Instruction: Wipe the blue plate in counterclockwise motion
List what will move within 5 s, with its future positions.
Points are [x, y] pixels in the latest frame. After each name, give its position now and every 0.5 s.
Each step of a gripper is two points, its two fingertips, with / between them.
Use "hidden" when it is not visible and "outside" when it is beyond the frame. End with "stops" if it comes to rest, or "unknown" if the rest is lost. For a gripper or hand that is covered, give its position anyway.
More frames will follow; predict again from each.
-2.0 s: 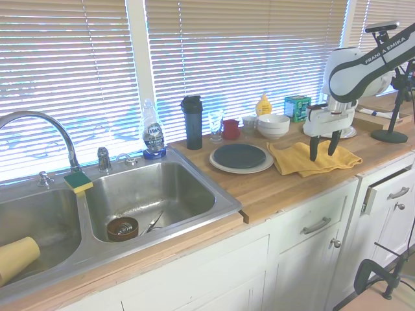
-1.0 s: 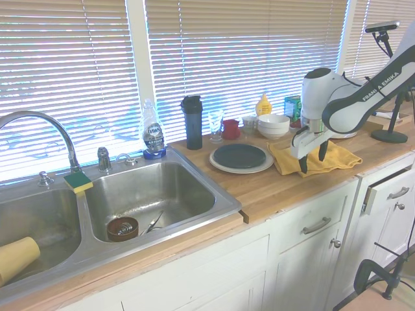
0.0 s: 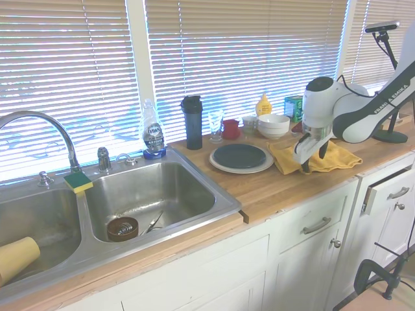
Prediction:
yellow cloth: [313, 157] [312, 155] [312, 154] [312, 154] [311, 154] [309, 149] [305, 144] [298, 133] [287, 115] [274, 100] [255, 109]
gripper: [319, 160]/[305, 173] [312, 155]/[298, 166] [310, 155]/[297, 165] [305, 159]/[297, 165] [301, 162]/[297, 166] [300, 163]/[300, 163] [302, 141]/[302, 141] [298, 111]/[298, 111] [287, 90]/[287, 90] [274, 68]/[274, 68] [253, 79]/[253, 79]

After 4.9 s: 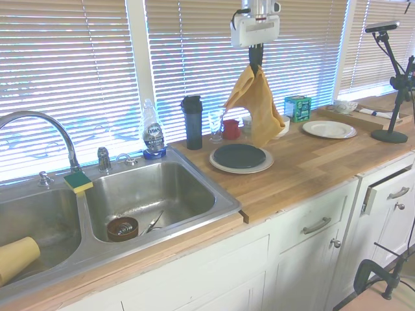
yellow cloth: [257, 105] [243, 124] [249, 137] [249, 145] [248, 151] [248, 153] [246, 154] [245, 156] [250, 155] [254, 151] [251, 149]
gripper: [257, 74]/[257, 74] [244, 96]/[244, 96] [242, 111]/[242, 111] [242, 128]/[242, 128] [251, 147]/[251, 147] [251, 149]/[251, 149] [240, 147]/[240, 147] [232, 156]/[232, 156] [247, 163]/[247, 163] [258, 160]/[258, 160] [251, 150]/[251, 150]

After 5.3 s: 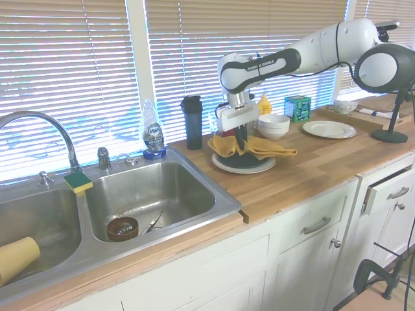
yellow cloth: [249, 147] [244, 150] [243, 153] [249, 153] [253, 149] [252, 147] [249, 147] [247, 151] [251, 156] stops
gripper: [242, 148]/[242, 148] [230, 145]/[230, 145] [233, 156]/[233, 156] [252, 162]/[252, 162] [261, 158]/[261, 158] [255, 143]/[255, 143] [241, 143]/[241, 143] [242, 149]/[242, 149] [260, 162]/[260, 162] [268, 158]/[268, 158] [256, 153]/[256, 153]

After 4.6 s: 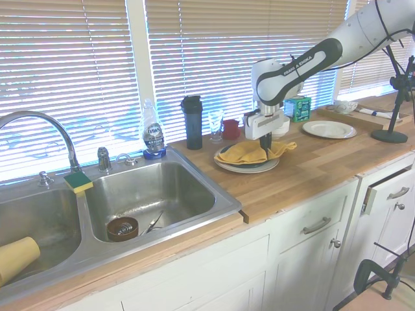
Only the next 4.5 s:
yellow cloth: [254, 152] [251, 154] [248, 155] [248, 155] [253, 151] [274, 142] [296, 140] [311, 144] [309, 145] [309, 147]
gripper: [267, 157]/[267, 157] [253, 153]/[253, 153] [242, 154]/[242, 154] [251, 163]/[251, 163] [262, 160]/[262, 160] [277, 136]/[277, 136] [307, 132]/[307, 132] [319, 142]/[319, 142] [317, 147]/[317, 147] [320, 145]/[318, 145]

